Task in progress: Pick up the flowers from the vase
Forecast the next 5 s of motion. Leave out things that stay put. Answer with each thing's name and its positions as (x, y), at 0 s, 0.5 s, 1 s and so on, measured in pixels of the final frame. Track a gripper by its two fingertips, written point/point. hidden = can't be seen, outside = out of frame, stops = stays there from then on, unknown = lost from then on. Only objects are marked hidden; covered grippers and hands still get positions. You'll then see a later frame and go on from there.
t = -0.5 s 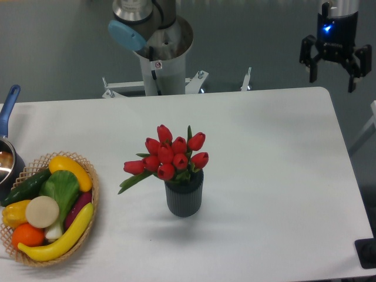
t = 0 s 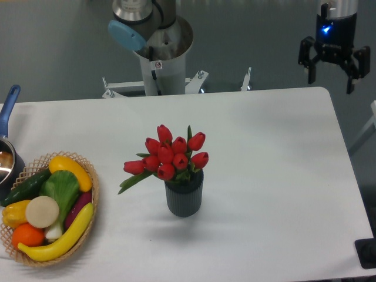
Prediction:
gripper: (349, 90)/(313, 82) (339, 97)/(302, 89) (320, 109)/(284, 100) (303, 125)/(266, 115) (271, 143)/(239, 128) (228, 160)/(199, 140) (203, 167)/(177, 145) (194, 171)/(168, 148) (193, 175)/(167, 150) (191, 178)/(166, 153) (184, 177)/(167, 161)

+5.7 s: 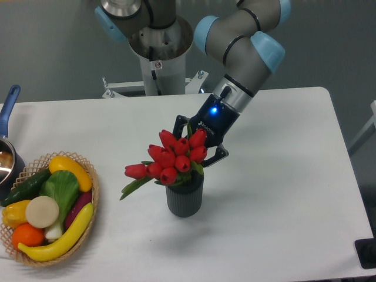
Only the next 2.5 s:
red tulip bouquet: (172, 164) (175, 157) (175, 139) (174, 115) (207, 100) (249, 99)
gripper: (184, 174)/(171, 162) (188, 168)/(174, 156) (191, 153)/(174, 141) (182, 130)/(163, 118) (205, 109)/(184, 98) (289, 126)/(268, 118)

